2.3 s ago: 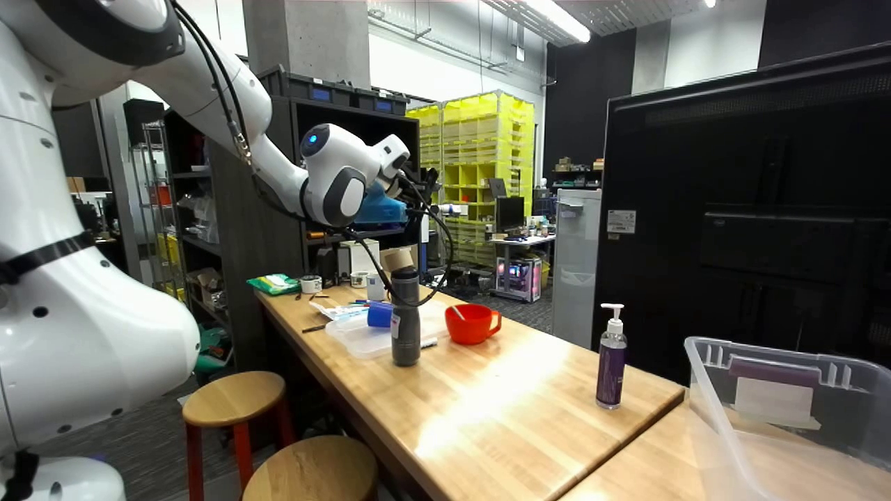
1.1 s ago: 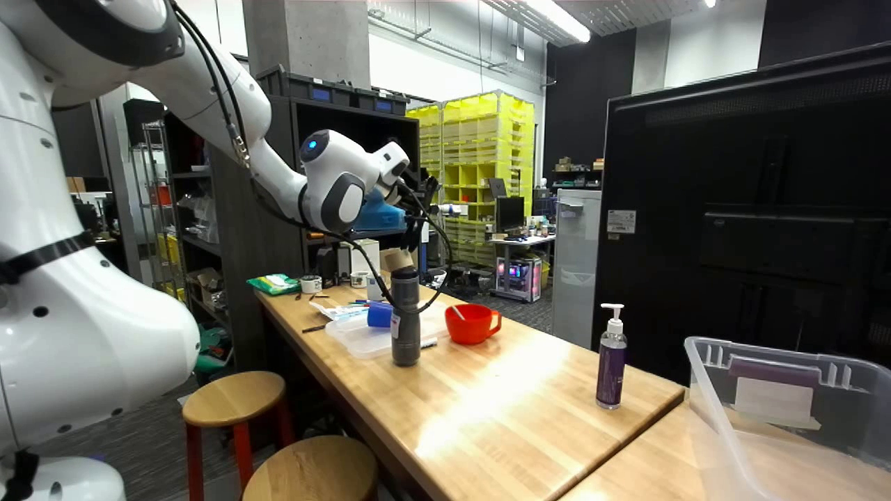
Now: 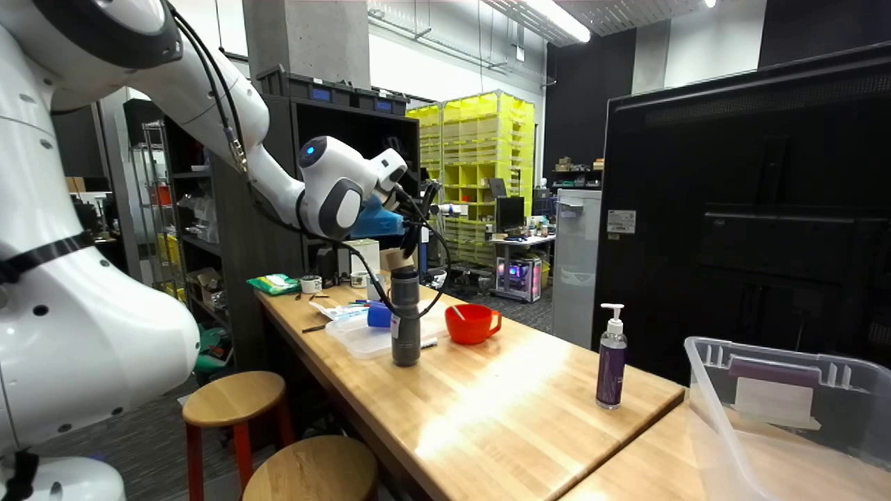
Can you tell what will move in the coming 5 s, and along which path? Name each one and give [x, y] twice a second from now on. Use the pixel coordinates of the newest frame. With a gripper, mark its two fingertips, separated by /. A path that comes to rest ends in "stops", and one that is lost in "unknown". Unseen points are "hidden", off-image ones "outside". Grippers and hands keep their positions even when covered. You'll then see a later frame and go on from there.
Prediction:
brown tape roll: [400, 260] [396, 252] [398, 242] [415, 226] [436, 223] [453, 225] [470, 235] [488, 249] [505, 263] [517, 265] [517, 267]
black tongs: [420, 220] [417, 211] [420, 200] [437, 184] [461, 180] [486, 183] [510, 196] [532, 211] [555, 227] [568, 228] [568, 231]
gripper: [428, 216]/[419, 217] [426, 207]/[417, 208] [425, 198]/[416, 198] [447, 178]/[438, 178] [471, 174]/[462, 174] [498, 178]/[489, 176] [523, 188]/[514, 184] [545, 210]/[537, 205] [568, 228]/[560, 222] [582, 230]/[573, 224] [582, 232]/[573, 226]

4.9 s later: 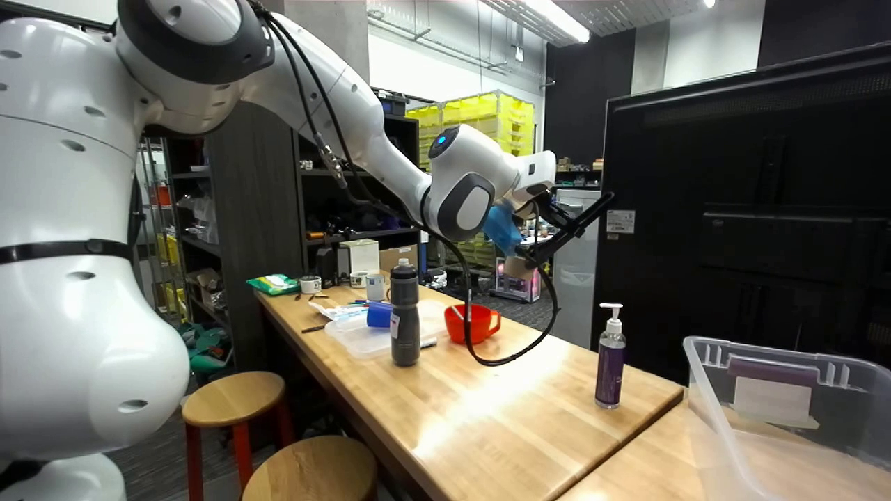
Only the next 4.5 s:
brown tape roll: [517, 267] [517, 268] [521, 328] [527, 392] [528, 405] stops
black tongs: [568, 231] [568, 232] [561, 289] [554, 350] [558, 347] [561, 337] hidden hidden hidden hidden

